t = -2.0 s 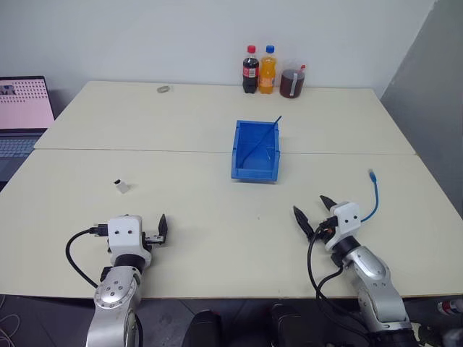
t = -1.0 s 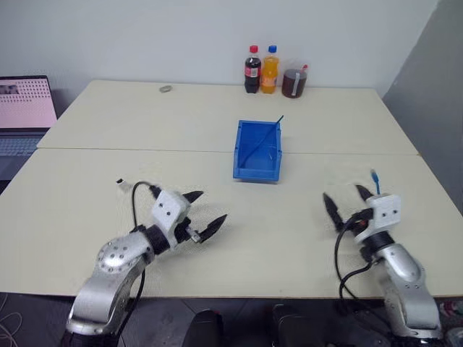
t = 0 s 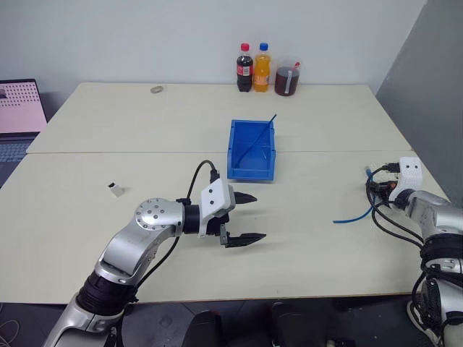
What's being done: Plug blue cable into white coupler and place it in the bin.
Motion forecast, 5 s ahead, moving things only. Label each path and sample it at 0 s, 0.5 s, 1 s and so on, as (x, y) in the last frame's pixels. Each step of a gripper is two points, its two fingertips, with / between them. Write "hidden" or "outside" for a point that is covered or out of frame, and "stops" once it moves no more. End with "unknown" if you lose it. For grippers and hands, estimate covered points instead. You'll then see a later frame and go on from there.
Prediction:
blue network cable: (369, 203) (330, 211) (292, 219) (273, 225) (271, 226) (271, 226) (273, 226) (288, 202) (312, 173) (315, 168) (320, 165)
left gripper: (258, 200)/(267, 235) (228, 210)/(239, 243) (198, 221)/(210, 251) (184, 225)/(196, 254) (205, 211)/(216, 238) (218, 208)/(226, 231) (225, 225)/(227, 230) (236, 211)/(238, 215) (247, 198)/(250, 202) (247, 195)/(250, 200) (249, 192)/(252, 198)
right gripper: (367, 187)/(375, 184) (317, 198)/(321, 194) (266, 208)/(268, 205) (242, 221)/(242, 211) (252, 241)/(251, 213) (262, 246)/(266, 214) (261, 235)/(270, 205) (257, 243)/(265, 215) (252, 197)/(264, 186) (245, 193)/(255, 184) (245, 189)/(253, 184)

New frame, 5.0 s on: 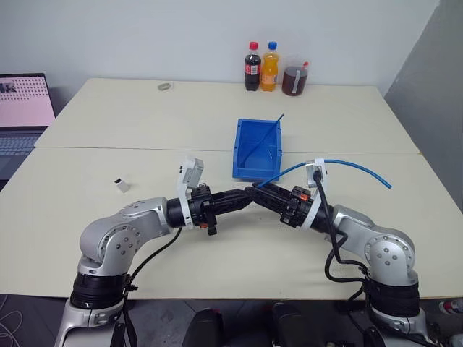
blue network cable: (320, 165) (317, 168) (318, 168) (319, 168) (318, 168) (317, 169) (315, 171) (315, 171) (315, 171) (315, 171) (327, 185)
white coupler: (122, 187) (122, 187) (122, 187) (122, 187) (122, 187) hidden hidden hidden hidden hidden (224, 233)
left gripper: (249, 192)/(252, 198) (249, 197)/(253, 203) (245, 199)/(252, 209) (226, 202)/(240, 215) (188, 200)/(210, 210) (148, 195)/(173, 196) (109, 189)/(137, 183) (110, 189)/(133, 184) (112, 188)/(128, 184) (116, 190)/(127, 187) (195, 216)/(201, 225)
right gripper: (245, 189)/(253, 184) (247, 187)/(251, 184) (248, 187)/(252, 184) (250, 186)/(254, 183) (252, 187)/(255, 184) (251, 190)/(255, 187) (251, 192)/(255, 189) (251, 193)/(255, 189) (251, 193)/(255, 189) (251, 194)/(255, 190) (261, 208)/(264, 204)

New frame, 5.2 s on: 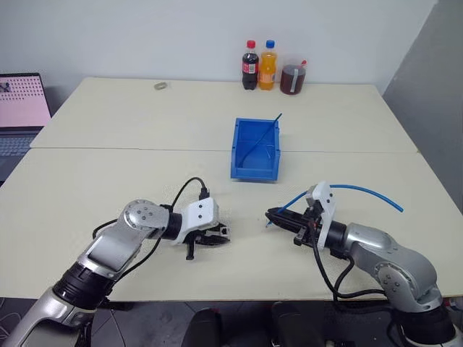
blue network cable: (331, 190) (315, 192) (294, 195) (280, 198) (280, 200) (279, 202) (274, 201) (269, 199) (269, 196) (290, 153) (300, 107)
white coupler: (224, 233) (227, 232) (228, 231) (229, 231) (228, 231) (228, 232) (227, 235) (225, 237) (226, 237) (238, 195) (249, 146)
left gripper: (226, 227)/(231, 241) (229, 227)/(233, 241) (231, 226)/(234, 240) (231, 226)/(235, 239) (231, 226)/(234, 240) (230, 227)/(234, 241) (228, 228)/(233, 244) (226, 230)/(232, 247) (222, 231)/(227, 253) (210, 206)/(219, 236) (209, 170)/(224, 197)
right gripper: (265, 214)/(268, 210) (252, 216)/(255, 211) (237, 220)/(238, 213) (226, 224)/(227, 216) (226, 227)/(227, 219) (226, 229)/(227, 221) (223, 231)/(225, 223) (220, 232)/(223, 225) (221, 230)/(223, 223) (237, 183)/(240, 179) (250, 131)/(253, 129)

